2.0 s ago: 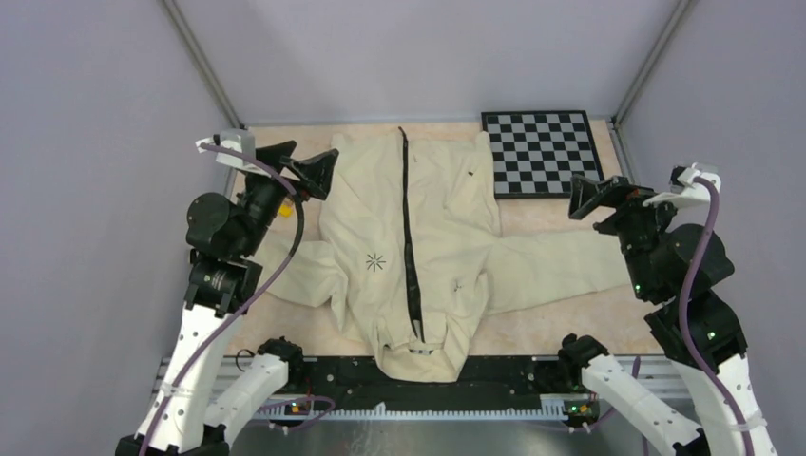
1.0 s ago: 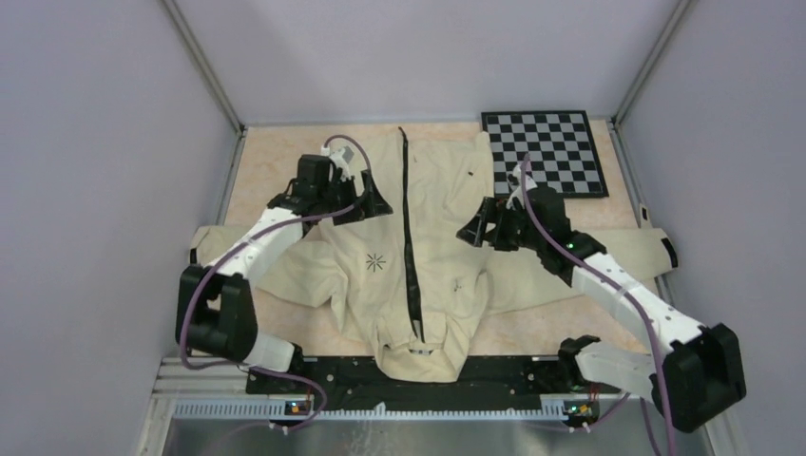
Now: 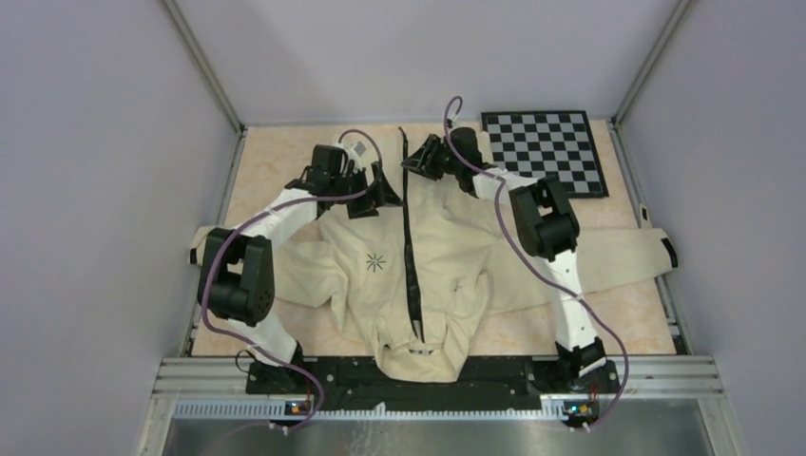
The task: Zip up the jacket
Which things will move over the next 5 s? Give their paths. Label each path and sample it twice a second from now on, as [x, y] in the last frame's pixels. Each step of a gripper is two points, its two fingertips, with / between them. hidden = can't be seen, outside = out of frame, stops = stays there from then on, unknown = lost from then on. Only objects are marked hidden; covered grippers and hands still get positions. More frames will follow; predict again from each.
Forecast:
robot's left gripper: [379, 211]/[402, 202] [372, 199]/[397, 195] [362, 197]/[387, 188] [357, 194]/[378, 178] [339, 180]/[363, 169] [358, 165]/[378, 157] [382, 147]/[401, 144] [379, 147]/[396, 142] [386, 133]/[399, 130] [386, 137]/[397, 136] [393, 141]/[393, 141]
robot's right gripper: [403, 164]/[409, 169] [402, 154]/[408, 158] [399, 145]/[404, 149] [395, 147]/[395, 147] [393, 156]/[393, 156] [400, 150]/[400, 150] [417, 149]/[419, 150] [418, 141]/[426, 141] [419, 129]/[429, 127] [420, 133]/[430, 131] [414, 127]/[424, 127]

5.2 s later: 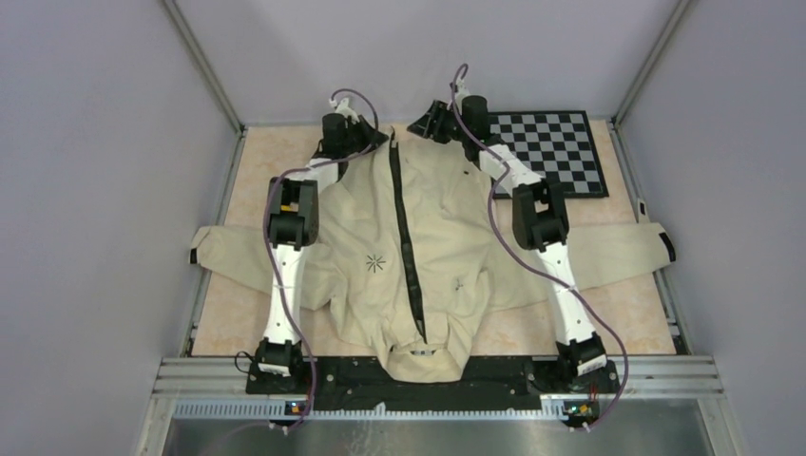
robot's left gripper: [387, 137]/[387, 137] [392, 133]/[392, 133] [393, 136]/[393, 136] [393, 134]/[393, 134] [387, 138]/[391, 134] [372, 111]/[382, 110] [386, 132]/[393, 133] [387, 149]/[392, 149] [384, 142]/[386, 142] stops
robot's right gripper: [409, 130]/[418, 133] [405, 141]/[411, 147] [396, 138]/[400, 142] [394, 142]/[394, 144] [394, 140]/[394, 140] [388, 147]/[388, 147] [387, 154]/[387, 154] stops

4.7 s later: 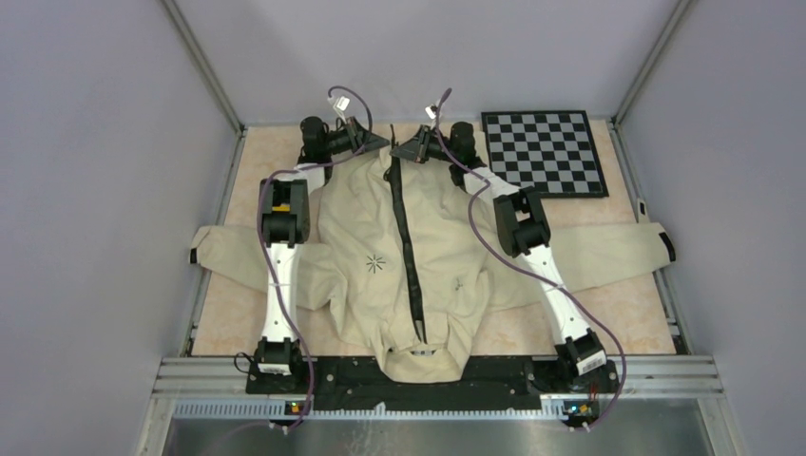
robot's left gripper: [388, 141]/[388, 141] [389, 141]/[389, 141] [389, 145]/[389, 145] [384, 147]/[384, 147] [382, 145]/[382, 145] [382, 145]/[382, 145] [383, 146]/[383, 146] [383, 146]/[383, 146] [382, 146]/[382, 146] [379, 148]/[379, 148] [368, 143]/[368, 143]
robot's right gripper: [389, 154]/[389, 154] [389, 154]/[389, 154] [400, 145]/[408, 146] [406, 125]/[423, 122] [395, 161]/[414, 152] [406, 154]/[408, 154] [415, 152]/[415, 152] [411, 193]/[422, 185] [399, 151]/[414, 139] [404, 147]/[414, 143] [389, 151]/[406, 145]

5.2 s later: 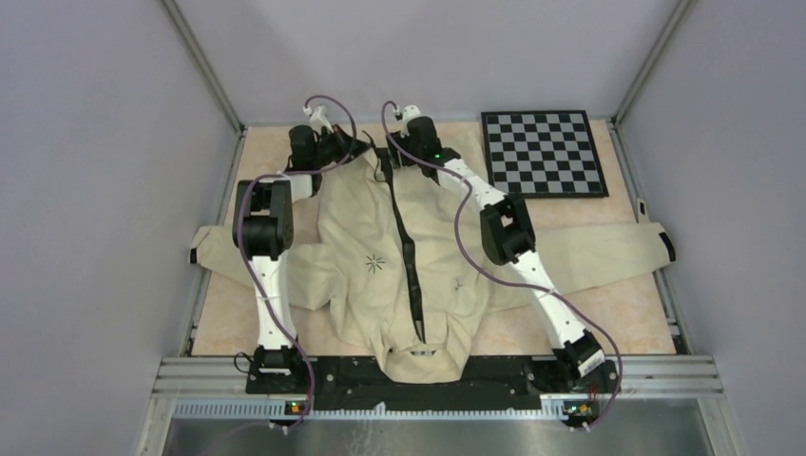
robot's right gripper: [390, 158]/[408, 151] [390, 158]/[401, 153] [394, 160]/[394, 159] [399, 159]/[400, 158] [391, 167]/[403, 160] [391, 176]/[402, 168] [400, 168]/[400, 168] [420, 189]/[420, 189] [396, 242]/[401, 237] [390, 212]/[400, 206] [385, 216]/[395, 209]

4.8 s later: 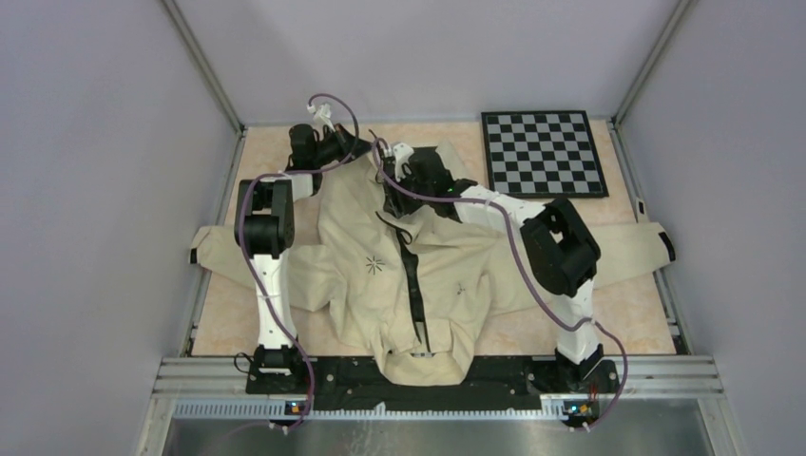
robot's left gripper: [372, 144]/[372, 144] [373, 145]/[373, 145] [373, 145]/[373, 145] [375, 141]/[375, 141] [400, 157]/[400, 157] stops
robot's right gripper: [385, 209]/[395, 202] [378, 226]/[392, 216] [386, 224]/[390, 221] [397, 199]/[397, 199] [412, 156]/[412, 156] [422, 169]/[422, 169] [418, 169]/[418, 169] stops

